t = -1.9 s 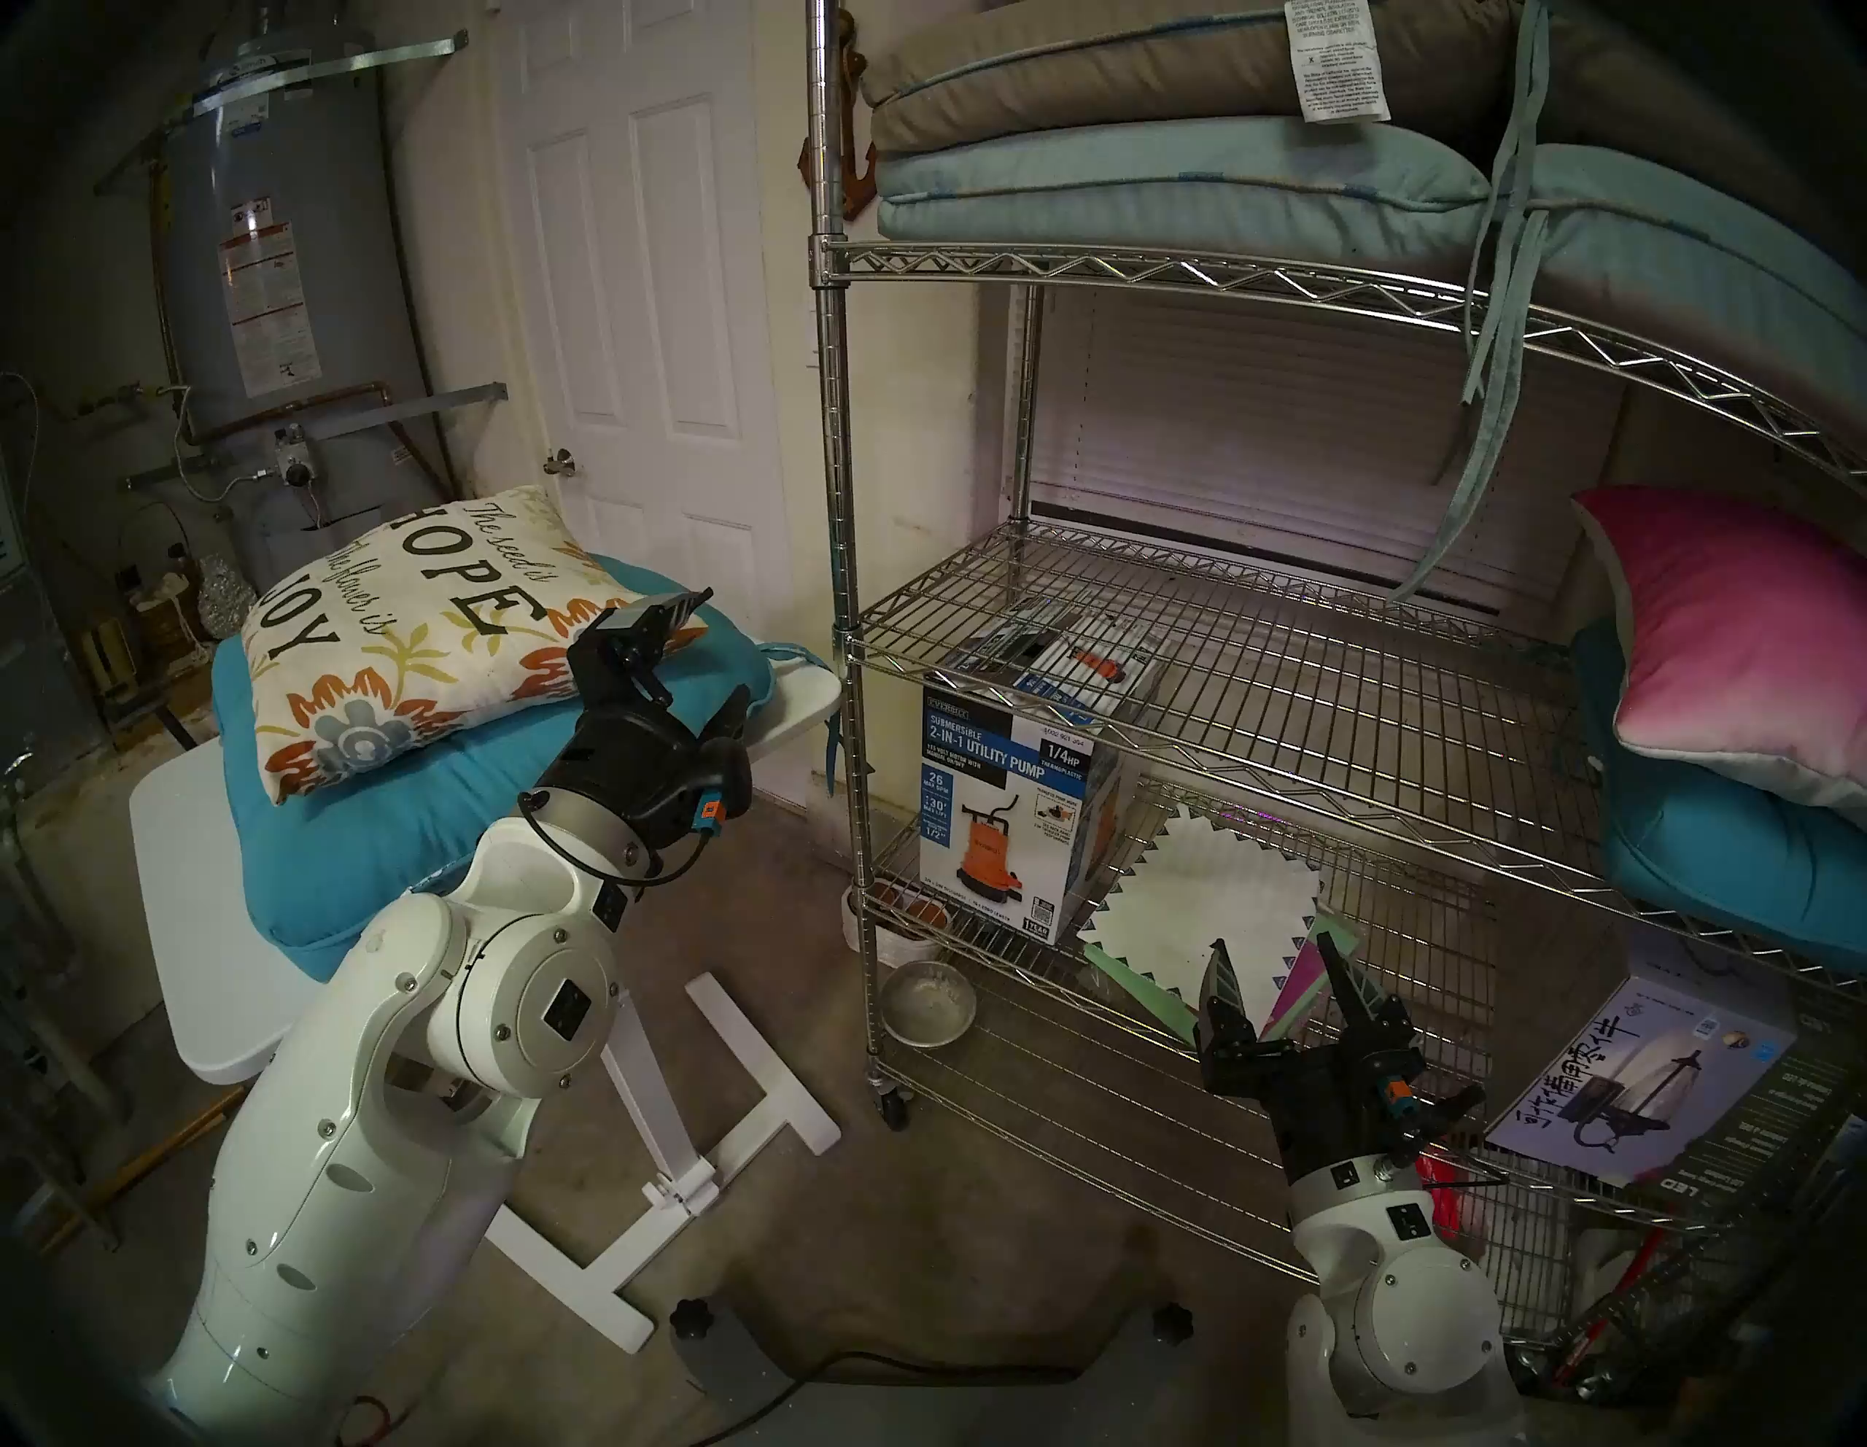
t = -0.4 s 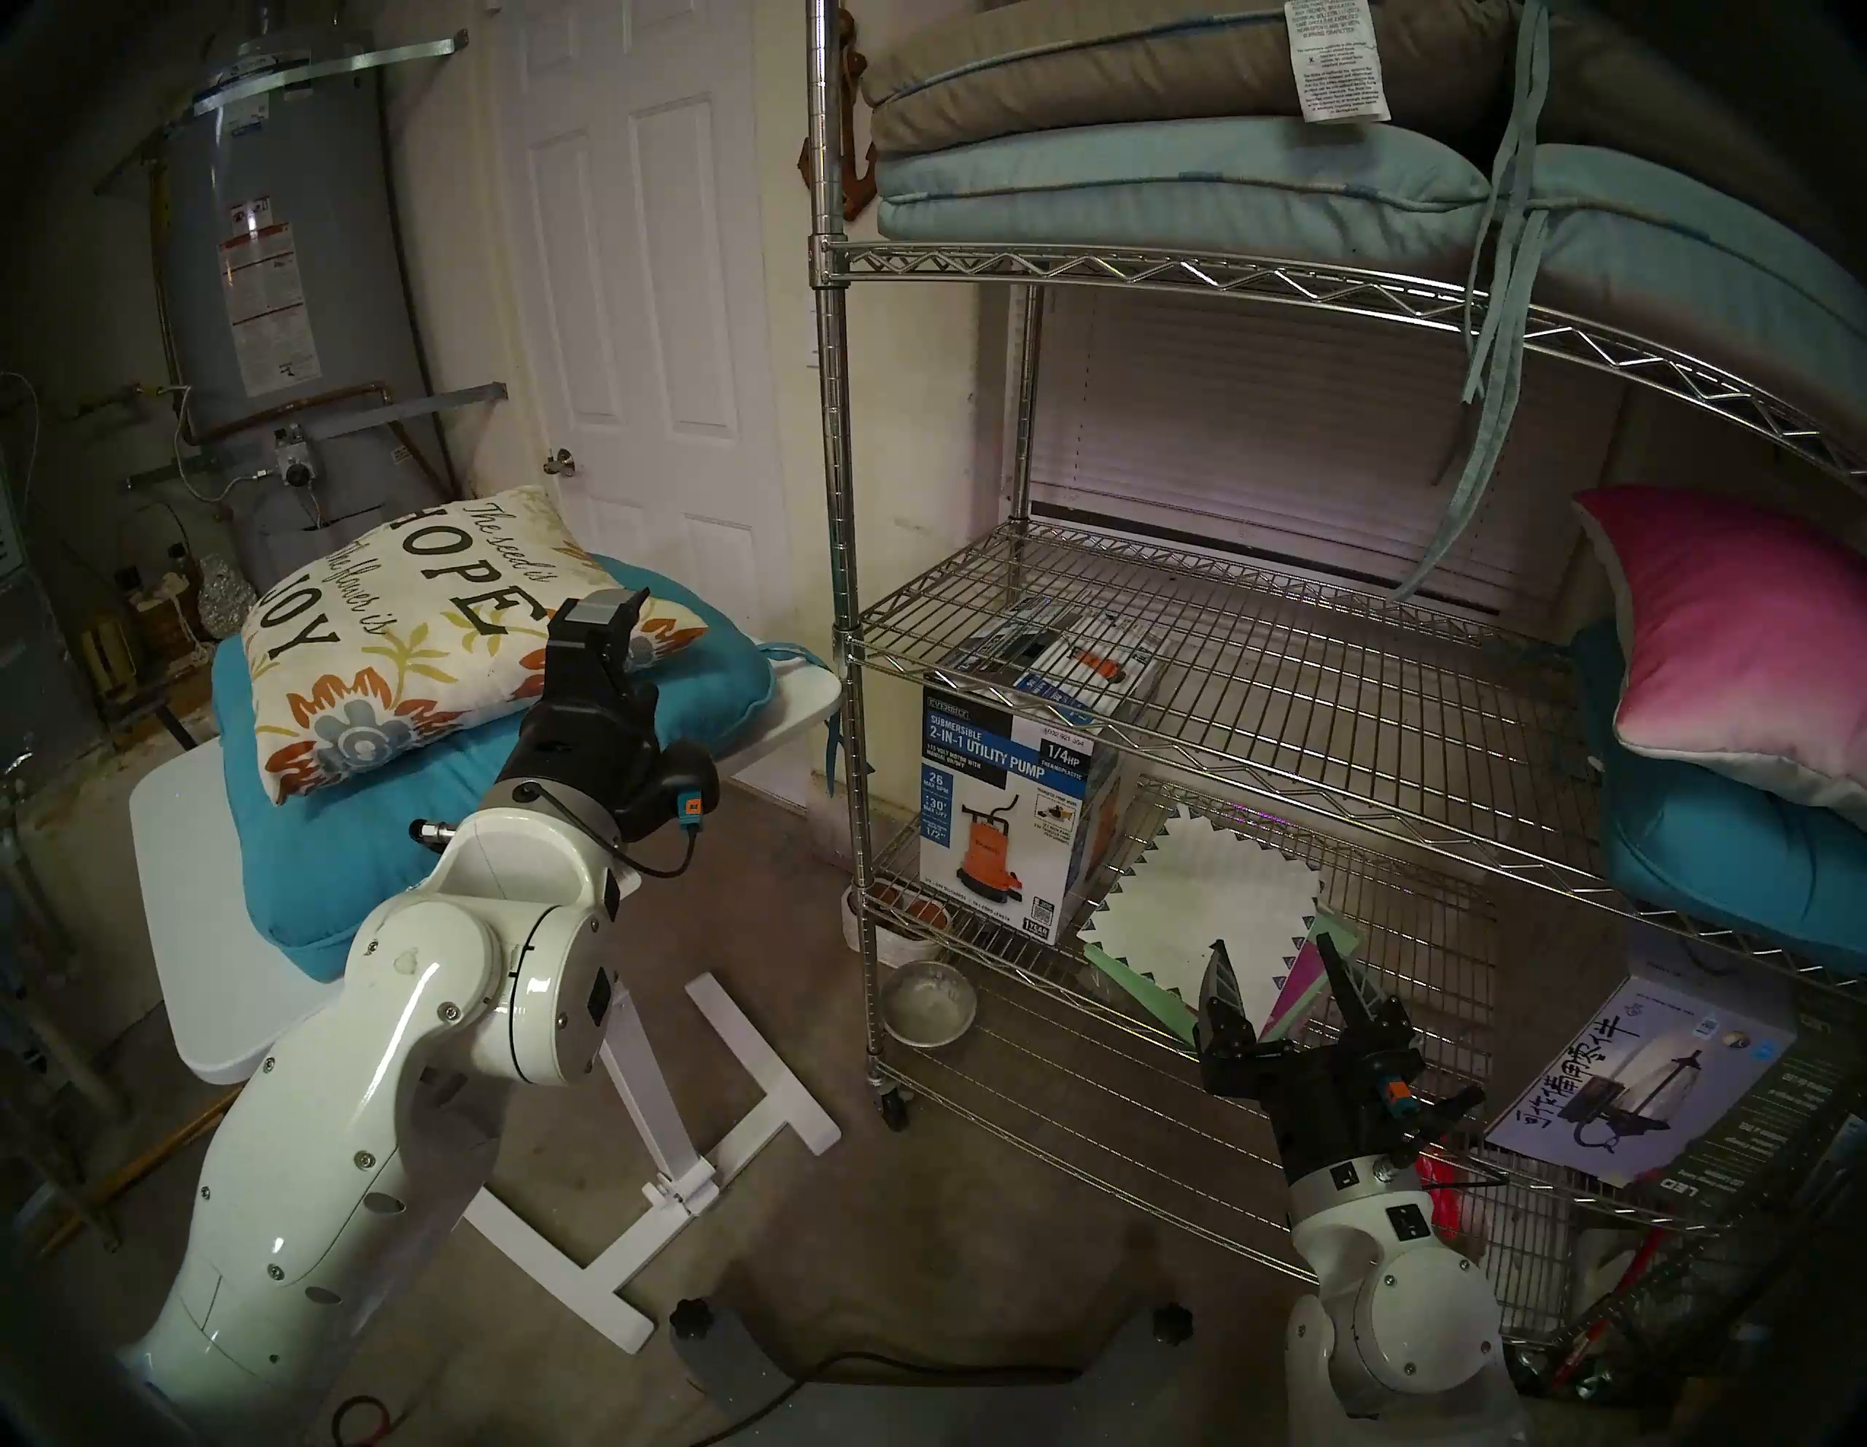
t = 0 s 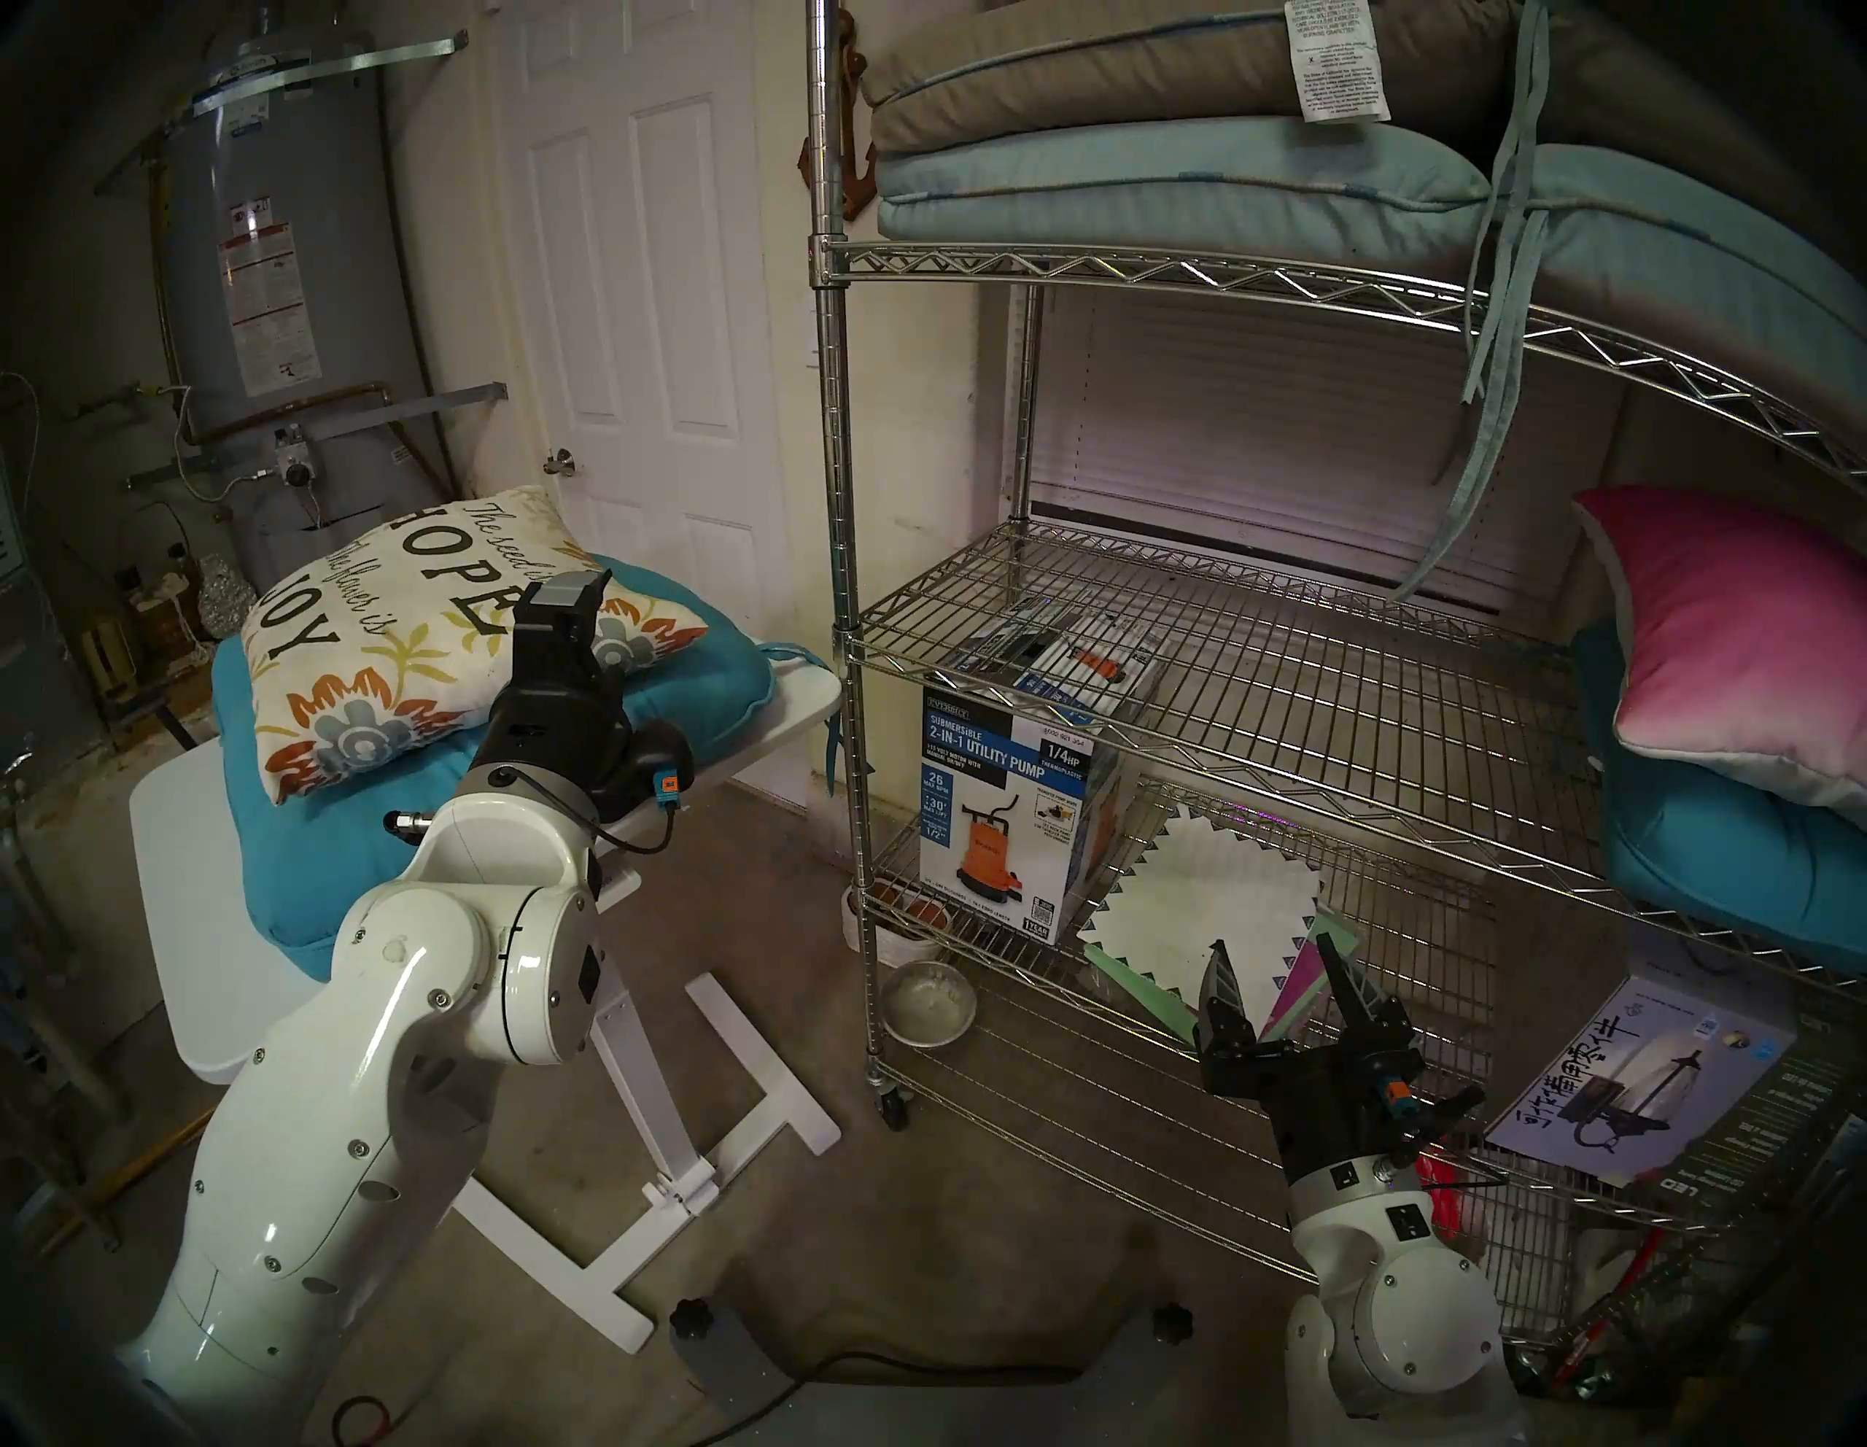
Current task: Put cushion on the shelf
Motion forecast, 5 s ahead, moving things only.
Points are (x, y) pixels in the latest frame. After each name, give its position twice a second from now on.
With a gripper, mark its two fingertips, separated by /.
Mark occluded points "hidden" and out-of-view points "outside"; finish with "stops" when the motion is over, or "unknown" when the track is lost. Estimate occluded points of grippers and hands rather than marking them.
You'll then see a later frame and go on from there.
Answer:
floral cushion with lettering: (440, 630) (440, 630) (435, 627) (436, 626) (438, 624) (467, 634) (496, 644) (509, 649) stops
robot's left gripper: (596, 572)/(614, 666) (551, 588)/(576, 682) (500, 600)/(528, 692) (493, 607)/(520, 697) (537, 647)/(539, 655) (573, 645)/(576, 653) (618, 631)/(621, 639) (616, 629)/(619, 638) (603, 586)/(642, 682) (665, 592)/(699, 692) (642, 589)/(671, 691)

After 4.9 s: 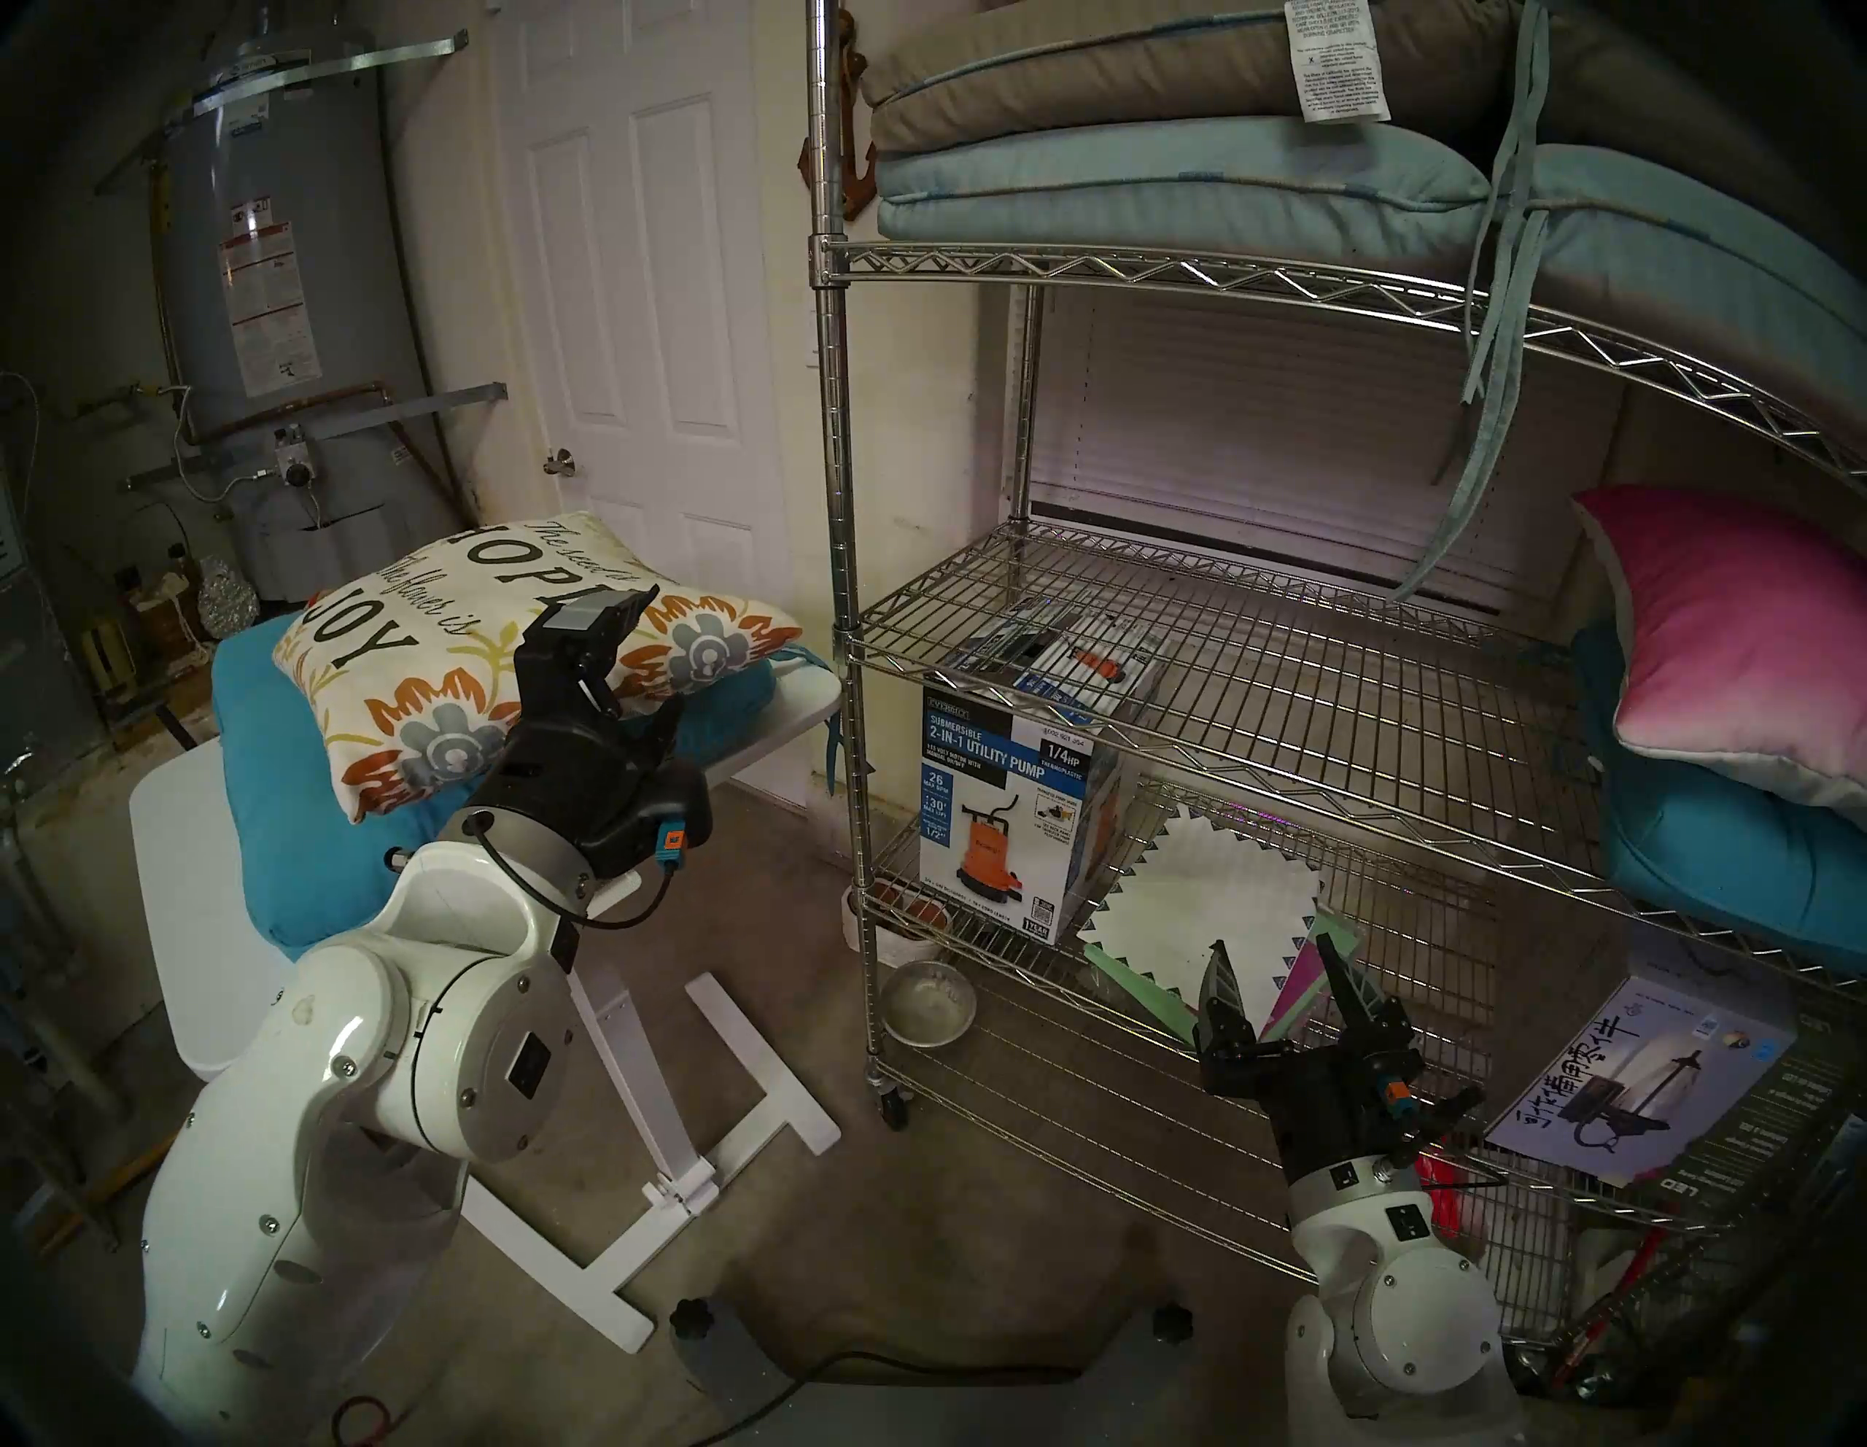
robot's left gripper: (646, 595)/(676, 696) (622, 569)/(646, 675) (507, 483)/(539, 596) (548, 492)/(576, 607) (635, 486)/(665, 603) (645, 419)/(674, 543) (616, 373)/(641, 500) (556, 306)/(577, 440) (507, 241)/(524, 382) (445, 180)/(452, 322) (432, 169)/(434, 311)

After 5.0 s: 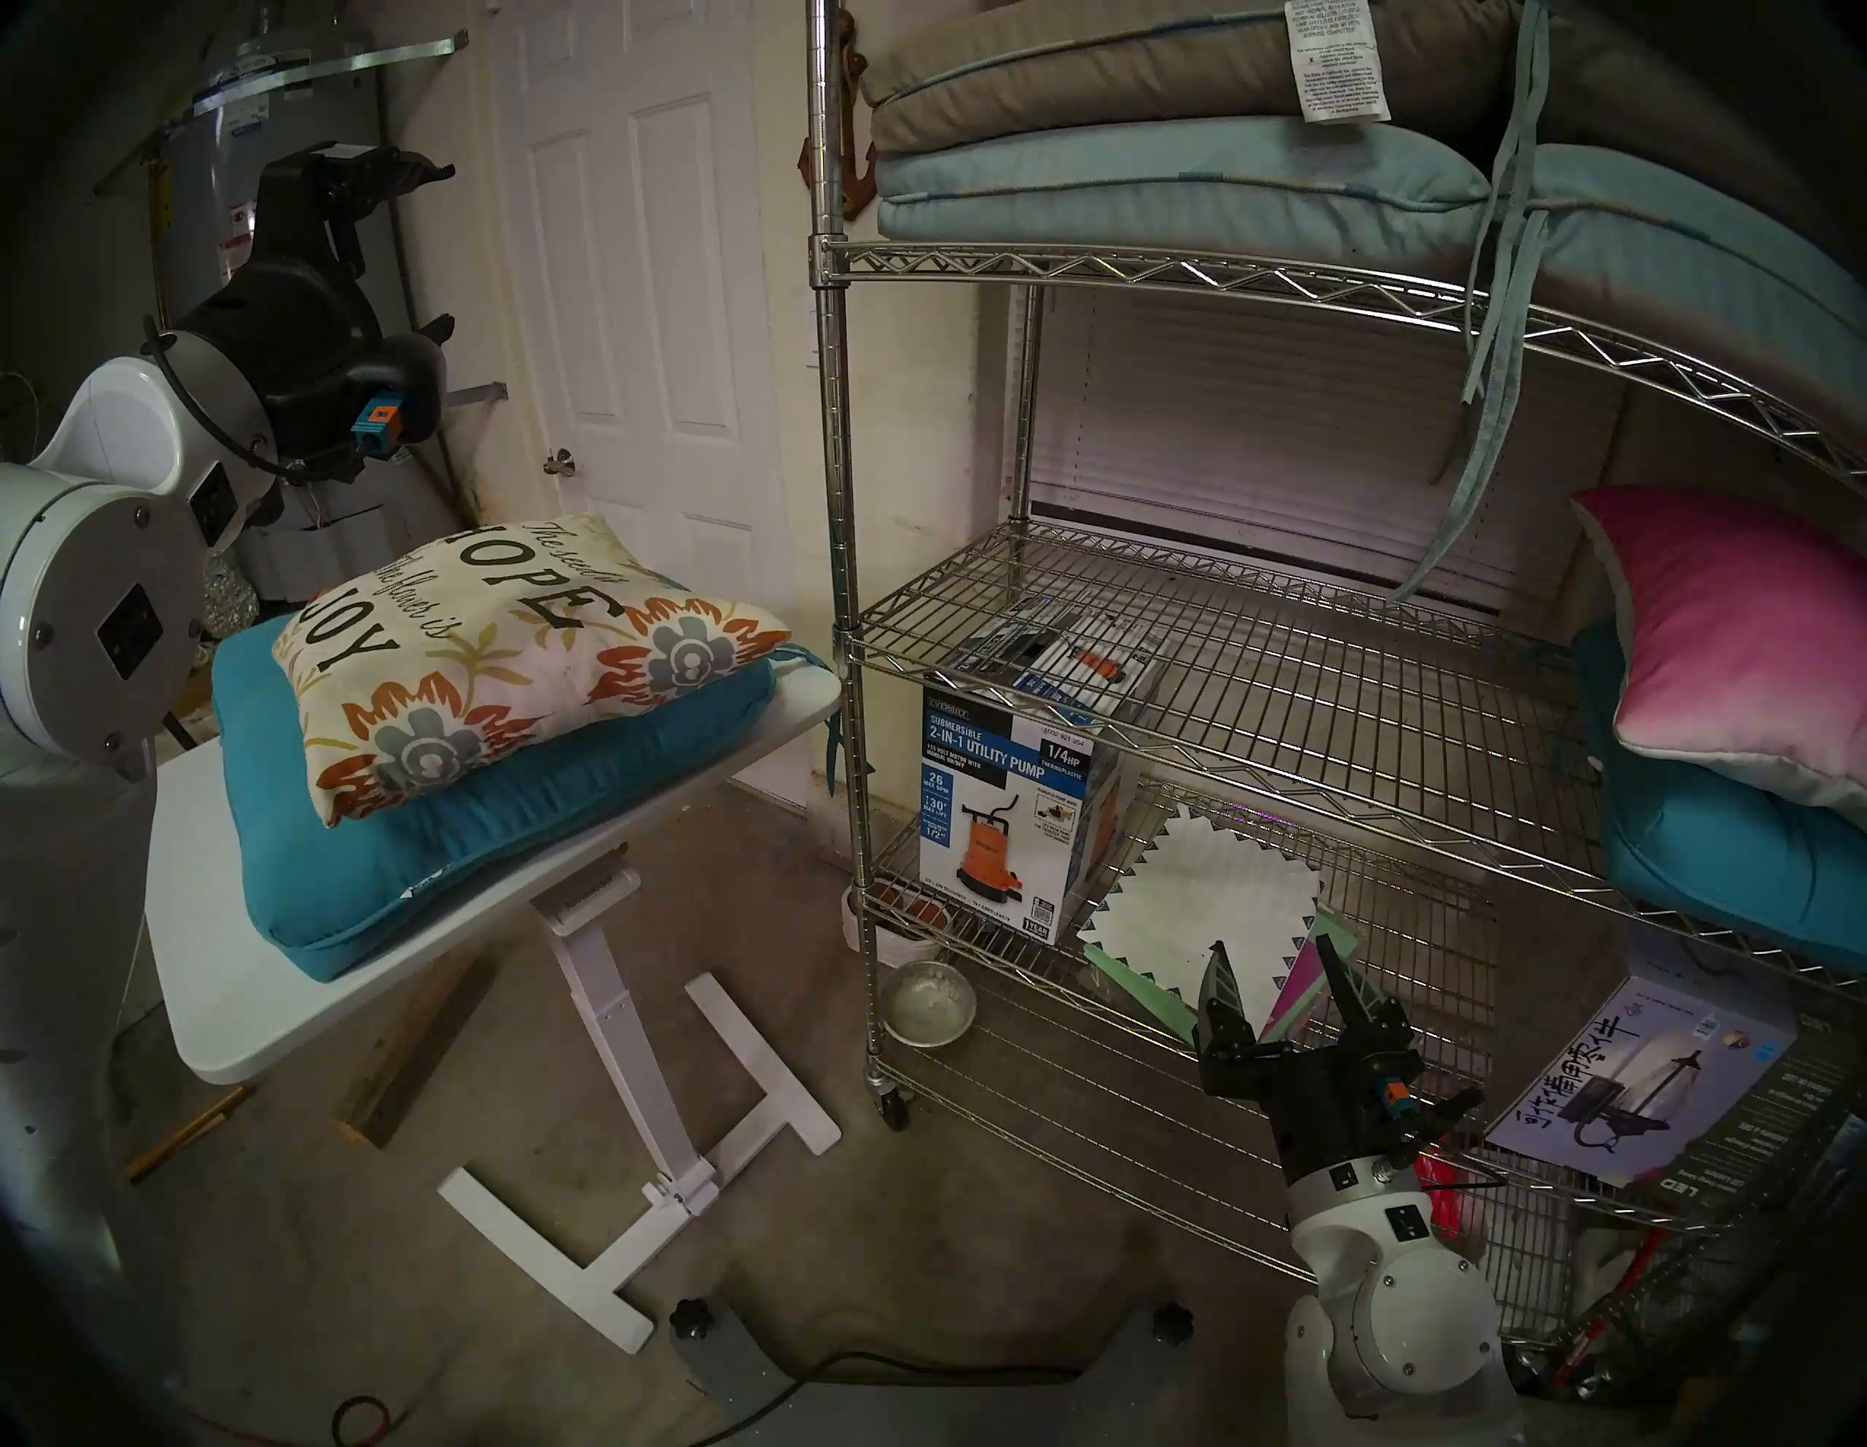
robot's right gripper: (1314, 946)/(1215, 945) (1314, 946)/(1215, 945) (1262, 925)/(1161, 925) (1144, 886)/(1037, 904) (1031, 837)/(921, 892) (974, 801)/(870, 864) (940, 770)/(835, 827) (915, 722)/(804, 775) (827, 693)/(728, 765) (763, 680)/(681, 769) (697, 666)/(623, 765)

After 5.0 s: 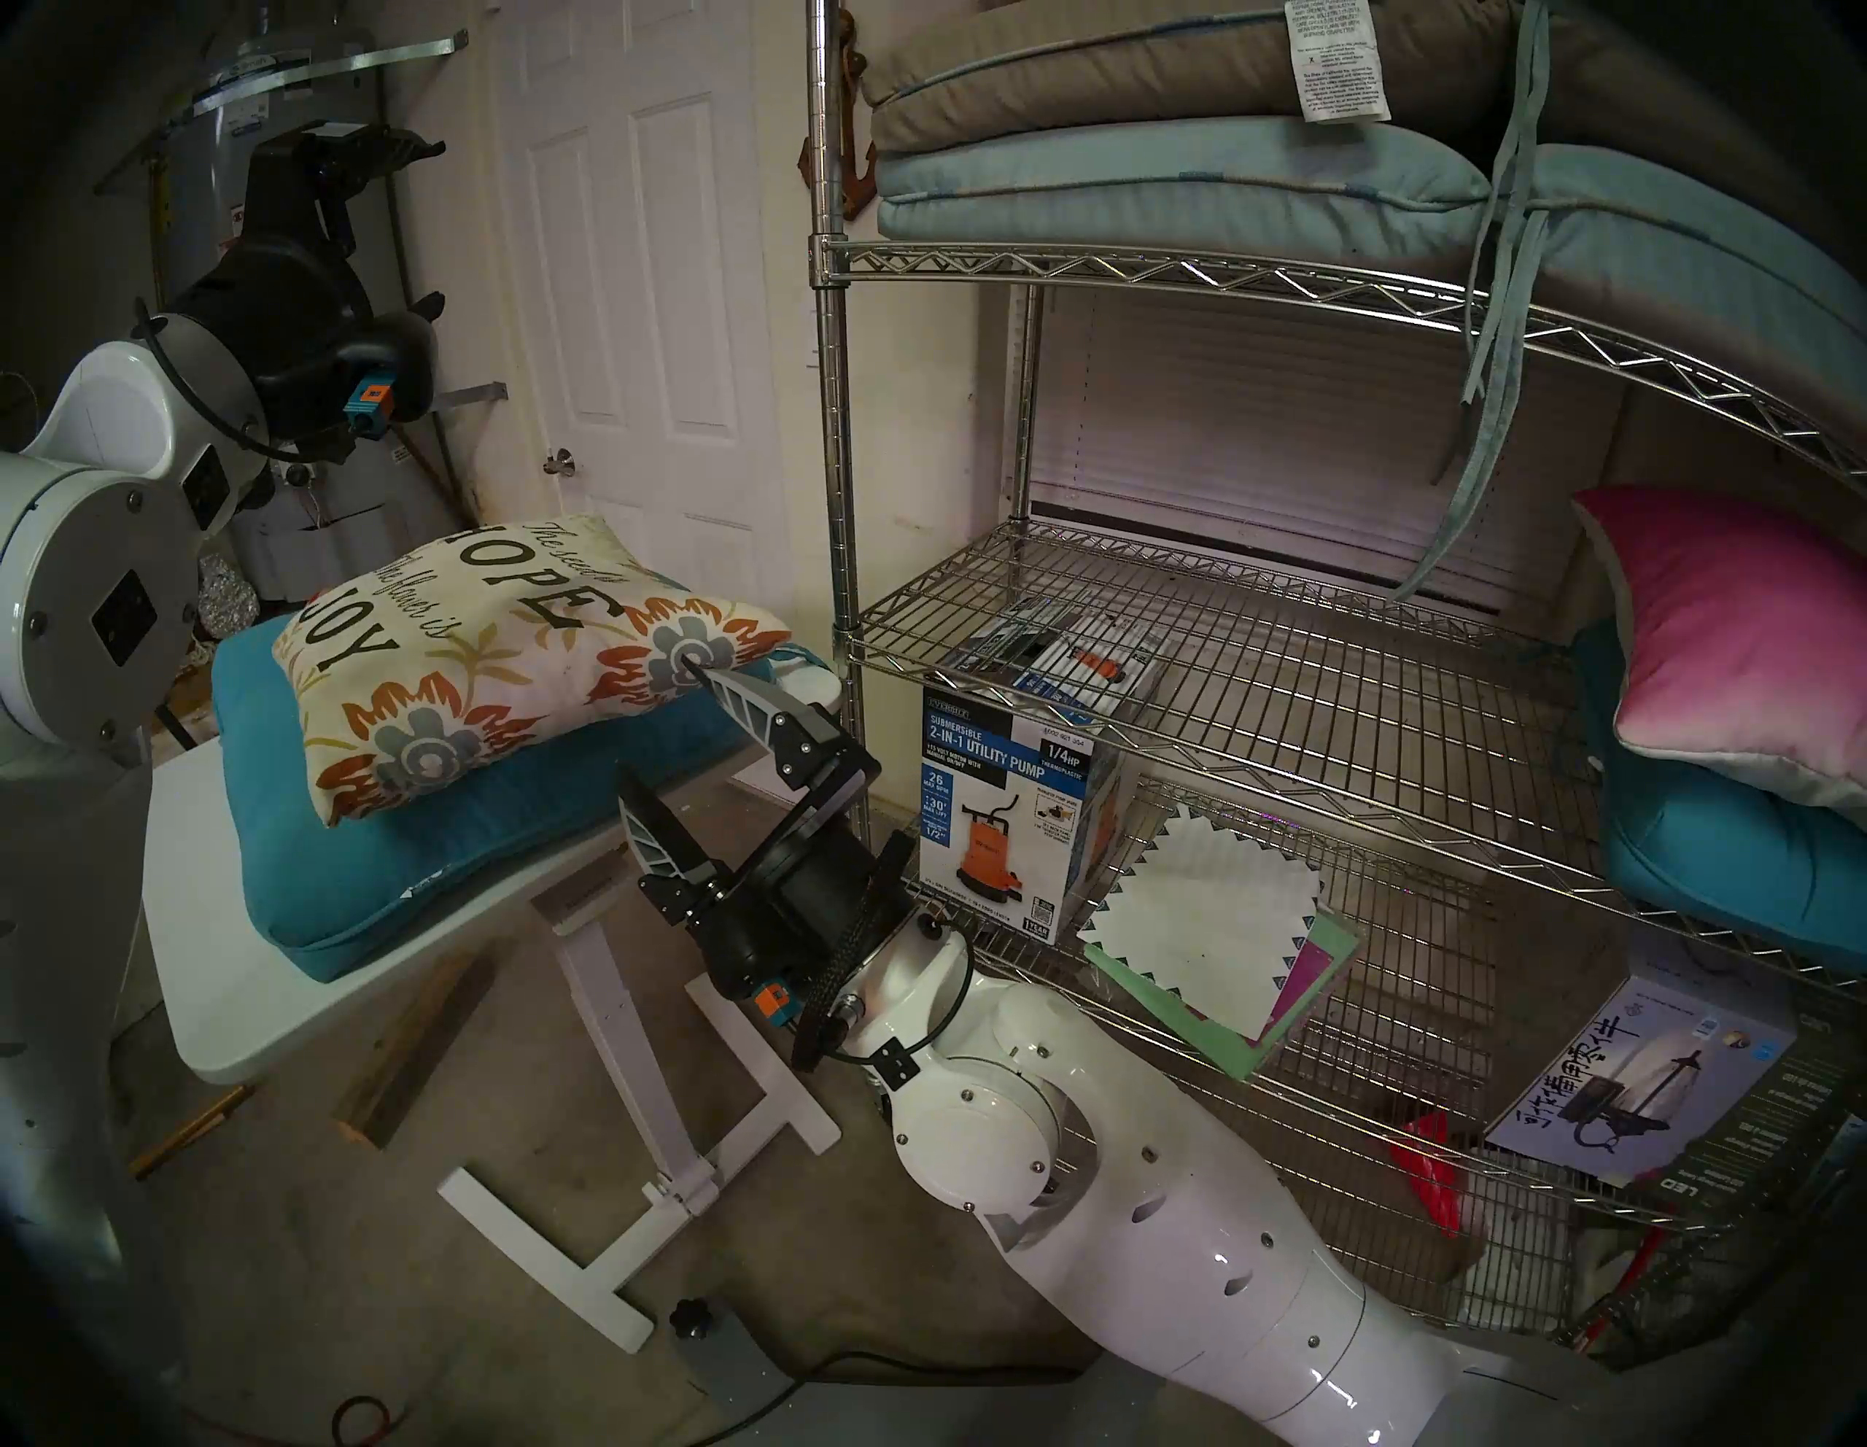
robot's right gripper: (697, 666)/(623, 765) (629, 677)/(566, 778) (583, 665)/(530, 764) (550, 626)/(499, 727) (487, 643)/(443, 748) (502, 651)/(460, 753) (560, 659)/(533, 753) (543, 647)/(524, 743) (519, 632)/(509, 733) (478, 672)/(491, 775) (486, 645)/(503, 749)

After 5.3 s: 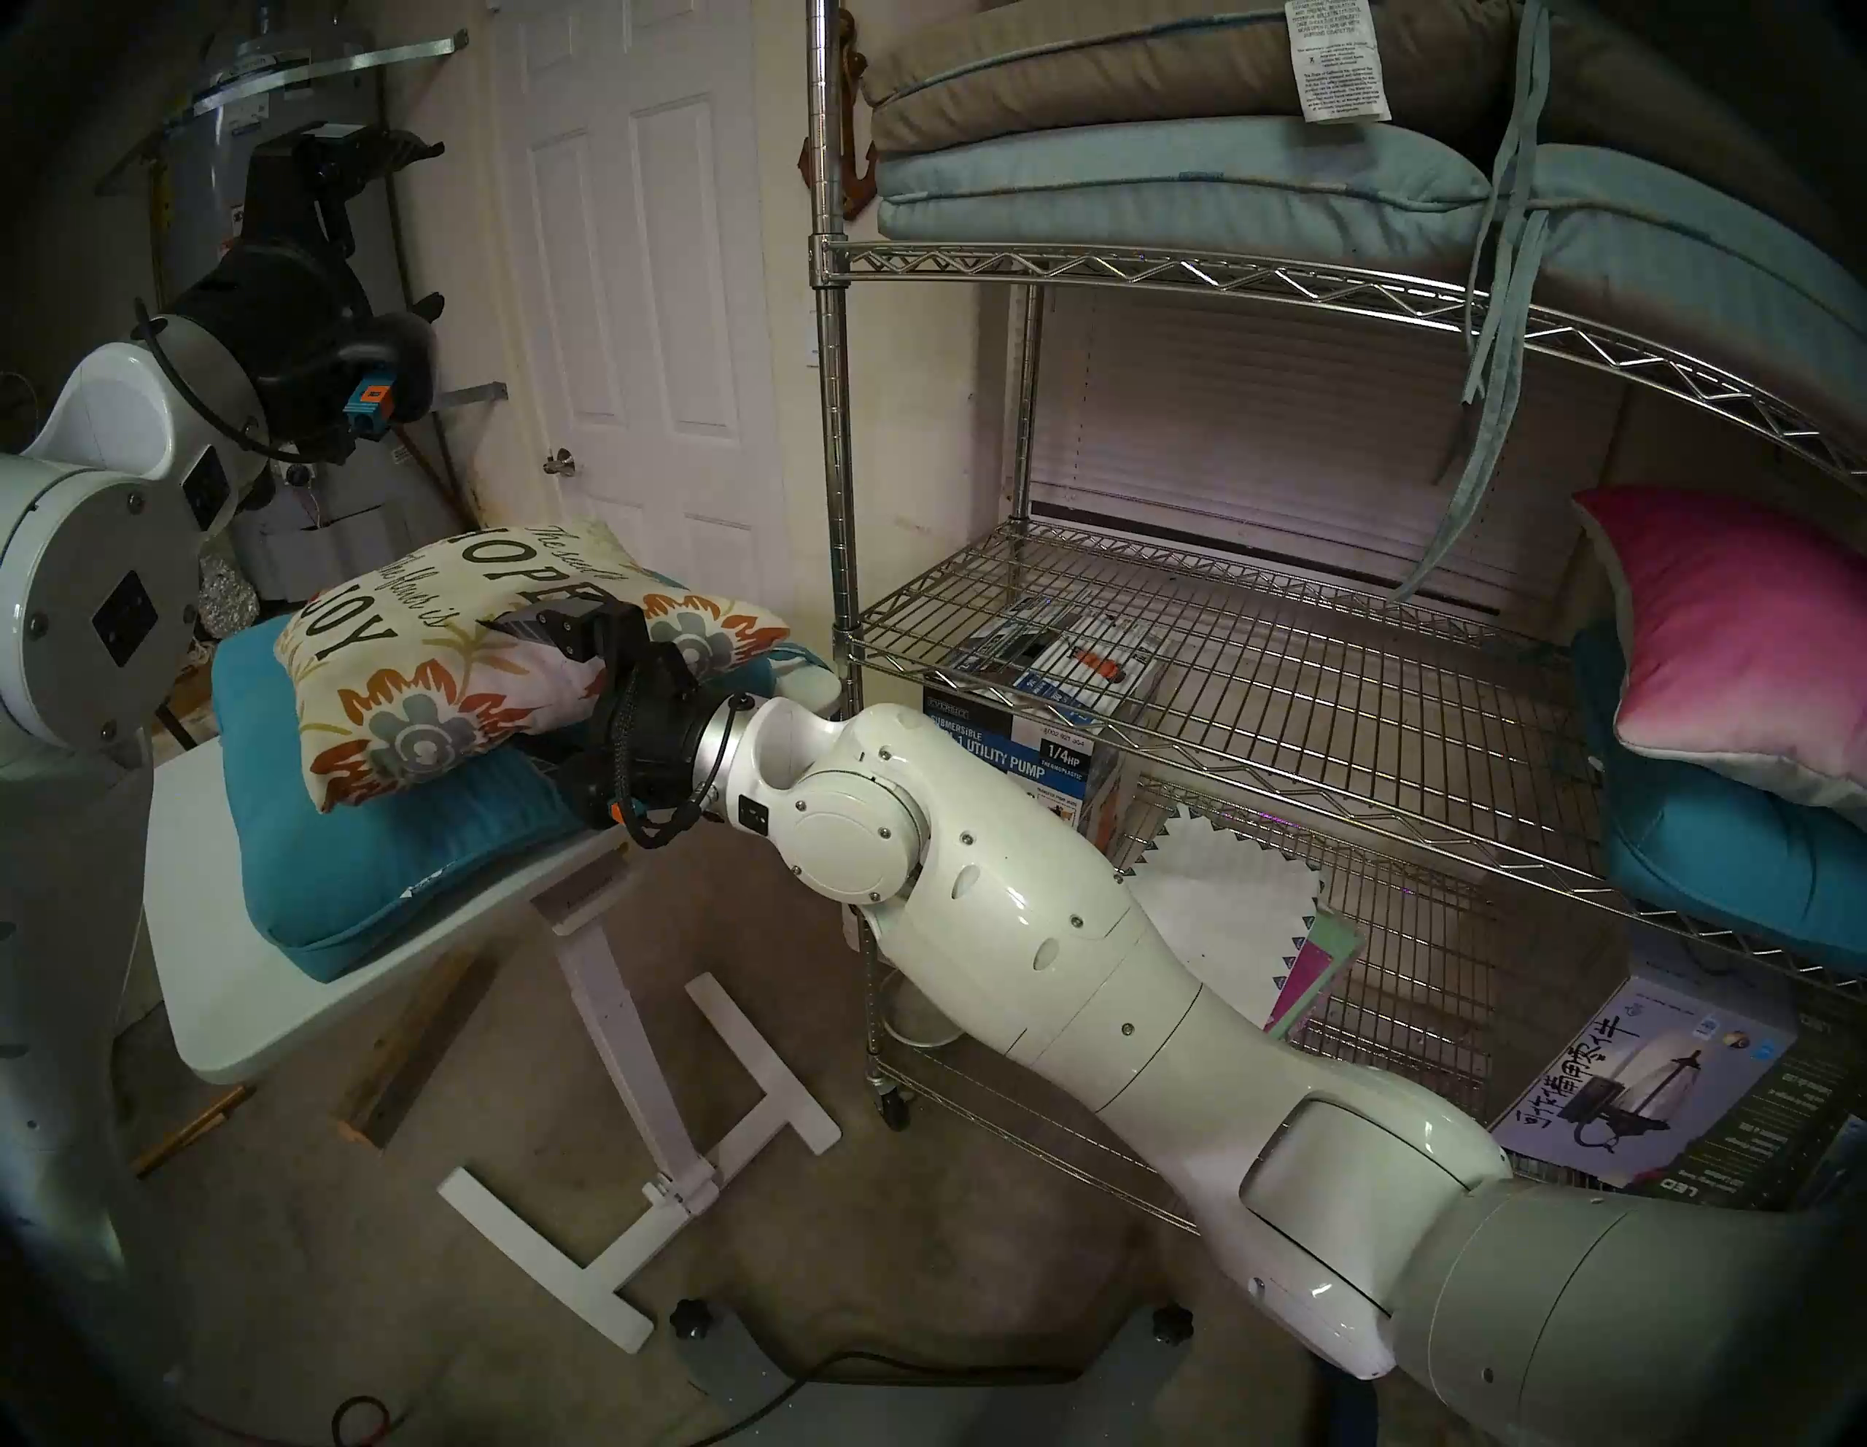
floral cushion with lettering: (505, 651) (505, 653) (522, 646) (586, 629) (654, 611) (707, 592) (755, 569) (825, 541) (904, 524) (983, 506) (1043, 497)
robot's right gripper: (490, 620)/(507, 725) (490, 639)/(506, 741) (508, 660)/(508, 677) (627, 638)/(625, 654) (710, 607)/(707, 623) (784, 580)/(781, 595) (867, 554)/(862, 570) (966, 506)/(961, 521) (1038, 487)/(1033, 500) (1122, 471)/(1117, 484) (1182, 479)/(1177, 490)

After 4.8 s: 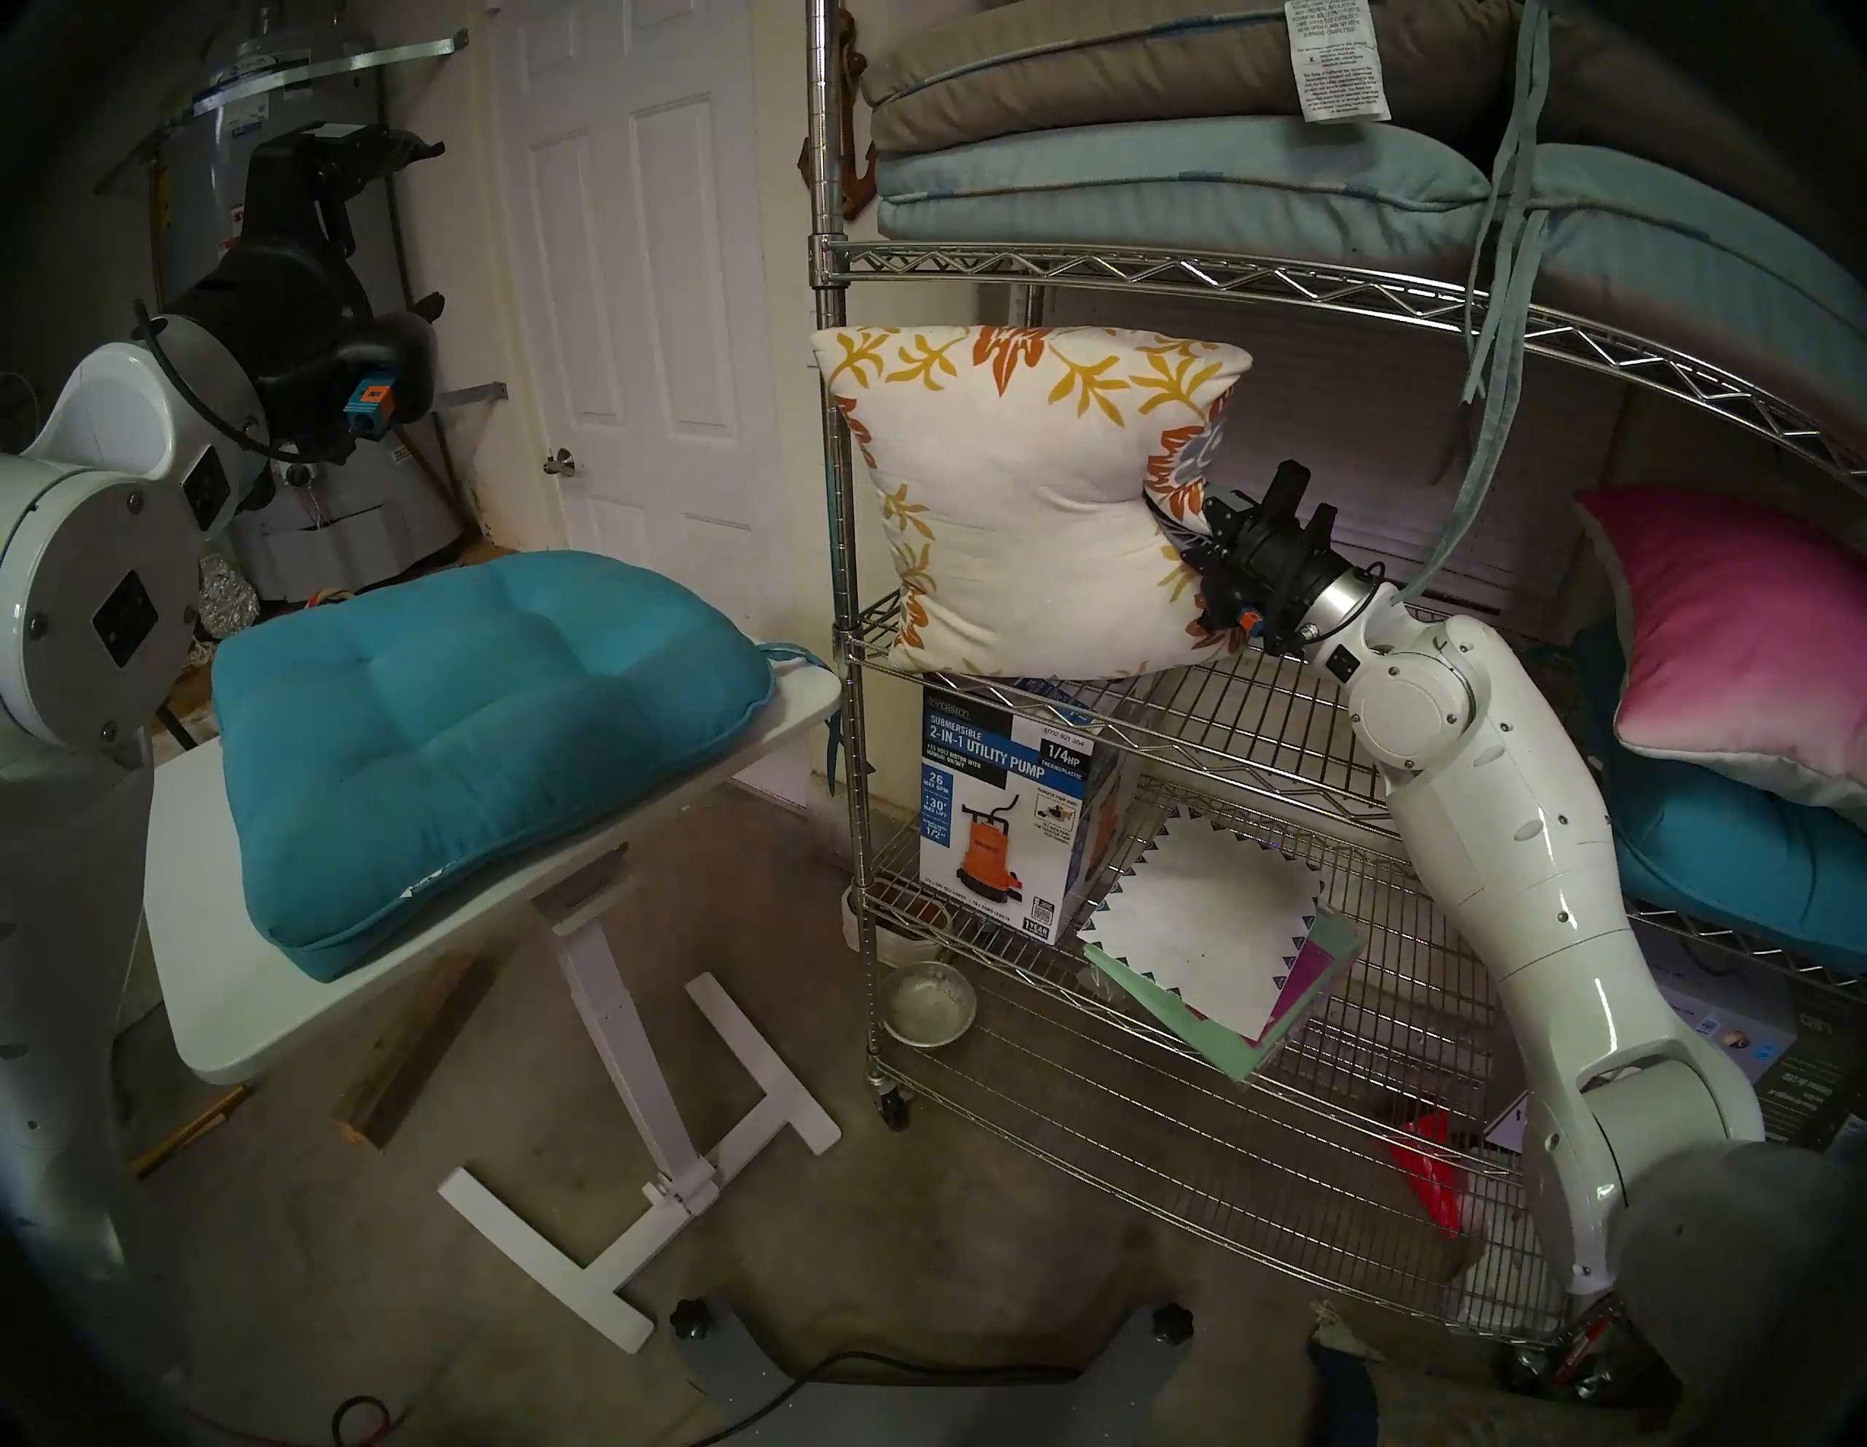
floral cushion with lettering: (1030, 496) (1064, 500) (1098, 503) (1110, 526) (1108, 561) (1106, 597) (1106, 595) (1114, 581) (1138, 563) (1158, 572) (1155, 554)
robot's right gripper: (1163, 473)/(1158, 484) (1209, 497)/(1204, 508) (1227, 506)/(1223, 515) (1207, 479)/(1178, 528) (1206, 532)/(1200, 542) (1214, 523)/(1208, 532) (1208, 518)/(1204, 527) (1216, 519)/(1213, 528) (1245, 499)/(1241, 507) (1266, 514)/(1263, 523) (1293, 384)/(1254, 454)

